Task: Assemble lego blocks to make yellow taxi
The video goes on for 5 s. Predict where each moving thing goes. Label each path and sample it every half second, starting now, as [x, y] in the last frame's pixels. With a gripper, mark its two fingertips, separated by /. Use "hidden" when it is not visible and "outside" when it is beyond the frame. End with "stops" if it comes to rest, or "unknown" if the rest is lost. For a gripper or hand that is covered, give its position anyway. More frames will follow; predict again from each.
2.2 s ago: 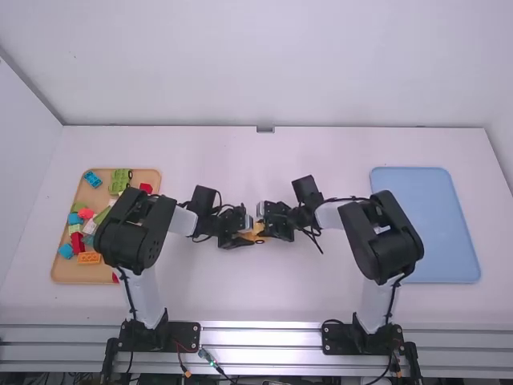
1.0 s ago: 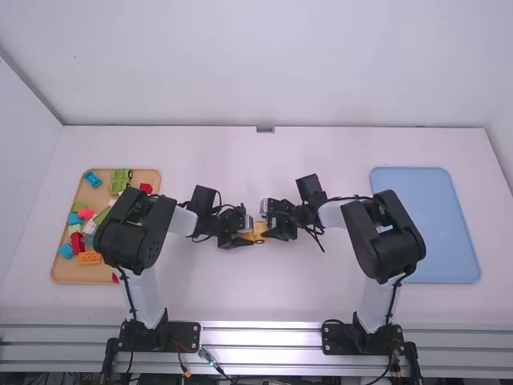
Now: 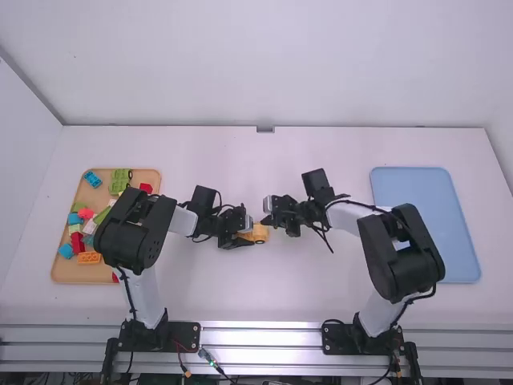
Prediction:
robot's left gripper: [253, 226]/[253, 243] [253, 227]/[254, 244] [253, 227]/[254, 244] [253, 227]/[254, 244] [254, 226]/[254, 243] [256, 221]/[257, 249] [228, 202]/[236, 223] [136, 187]/[165, 188] [95, 182]/[125, 187] [115, 189]/[127, 198] [119, 192]/[128, 200]
robot's right gripper: [261, 222]/[261, 222] [258, 229]/[258, 229] [255, 230]/[255, 230] [255, 230]/[255, 230] [275, 222]/[285, 194] [279, 221]/[292, 193] [277, 219]/[289, 191] [272, 215]/[284, 186] [274, 205]/[290, 178] [276, 199]/[294, 174] [275, 199]/[294, 175]

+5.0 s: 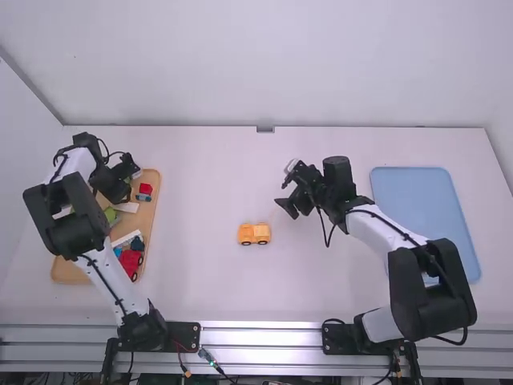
pale yellow lego block: [127, 194] [127, 194] [127, 194] [127, 194] hidden hidden hidden hidden hidden [238, 190] [243, 187]
robot's left gripper: [119, 192]/[128, 200] [120, 192]/[129, 200] [122, 194]/[128, 201] [122, 194]/[129, 201] [123, 193]/[130, 198] [126, 196]/[131, 201] [126, 198]/[130, 200] [120, 178]/[126, 180] [173, 169]/[178, 173] [233, 186]/[237, 191] [245, 193]/[249, 196]
robot's right gripper: [275, 199]/[294, 175] [275, 199]/[294, 175] [275, 199]/[294, 175] [275, 199]/[294, 175] [275, 199]/[294, 175] [275, 199]/[294, 175] [275, 199]/[294, 175] [273, 190]/[294, 168] [268, 174]/[291, 156] [255, 181]/[269, 168] [242, 187]/[254, 174]

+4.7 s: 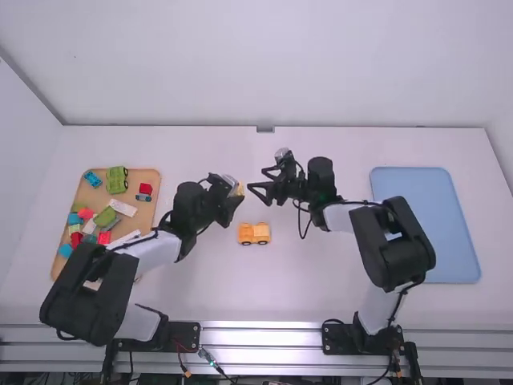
pale yellow lego block: [238, 190] [246, 184] [247, 182] [248, 181] [251, 182] [259, 190] [245, 208] [231, 226] [224, 234] stops
robot's left gripper: [238, 193]/[243, 197] [247, 189]/[251, 192] [249, 185]/[253, 188] [250, 184]/[254, 188] [240, 180]/[264, 197] [209, 195]/[234, 207] [132, 184]/[167, 187] [92, 198]/[132, 191] [103, 193]/[140, 189] [110, 191]/[146, 189] [157, 193]/[182, 209]
robot's right gripper: [248, 185]/[261, 171] [242, 184]/[254, 172] [240, 184]/[251, 174] [243, 180]/[249, 175] [244, 180]/[249, 175] [251, 184]/[256, 180] [221, 211]/[224, 203] [219, 236]/[219, 227] [216, 235]/[216, 225] [211, 243]/[214, 215] [227, 200]/[238, 172]

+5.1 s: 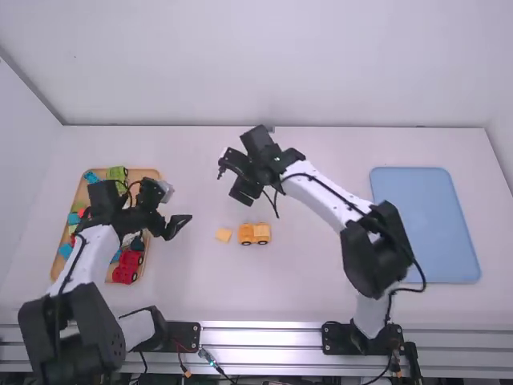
pale yellow lego block: [224, 235] [224, 235] [224, 235] [224, 235] [224, 236] [224, 238] [225, 226] [233, 226] [238, 228] [242, 230] [243, 233]
robot's left gripper: [168, 195]/[190, 215] [226, 214]/[222, 244] [228, 224]/[223, 244] [229, 231]/[225, 247] [226, 233]/[224, 242] [226, 235]/[225, 243] [228, 222]/[227, 231] [235, 223]/[236, 232] [244, 228]/[244, 237] stops
robot's right gripper: [232, 195]/[245, 166] [264, 229]/[273, 198] [271, 231]/[280, 201] [271, 232]/[280, 203] [268, 236]/[276, 205] [269, 236]/[276, 205] [265, 244]/[268, 216] [257, 247]/[256, 219] [257, 247]/[255, 222] [255, 244]/[254, 225] [253, 244]/[253, 226]

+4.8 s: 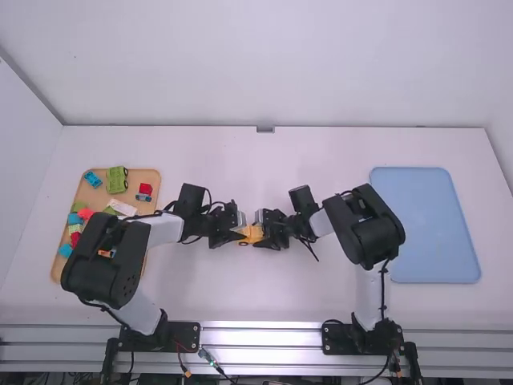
robot's left gripper: [244, 227]/[245, 236] [243, 229]/[244, 238] [244, 231]/[244, 240] [247, 232]/[247, 241] [246, 230]/[246, 239] [246, 233]/[246, 242] [247, 232]/[247, 241] [247, 231]/[247, 242] [248, 230]/[248, 246] [247, 227]/[247, 228] [250, 236]/[250, 236]

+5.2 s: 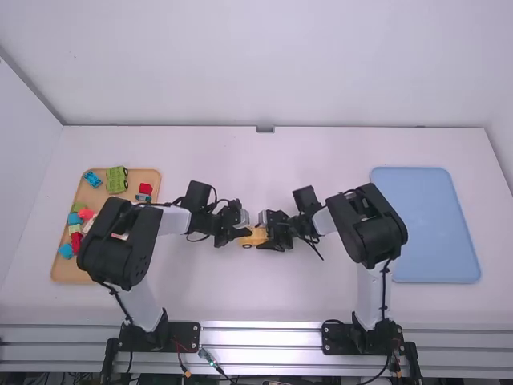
yellow wheeled car base: [256, 238] [251, 237] [256, 229] [265, 228] stops
yellow lego block: [262, 233] [258, 232] [263, 224] [272, 222] stops
pale yellow lego block: [248, 233] [244, 233] [248, 225] [257, 223] stops
robot's left gripper: [252, 235]/[252, 235] [248, 231]/[248, 231] [225, 182]/[236, 210] [217, 181]/[232, 207] [192, 179]/[217, 195] [126, 229]/[146, 202] [93, 257]/[105, 225] [86, 268]/[93, 242] [89, 267]/[95, 249] [93, 268]/[98, 251] [92, 268]/[97, 254]
robot's right gripper: [256, 246]/[255, 228] [253, 245]/[253, 227] [258, 238]/[258, 221] [268, 240]/[267, 215] [281, 242]/[284, 216] [293, 231]/[301, 204] stops

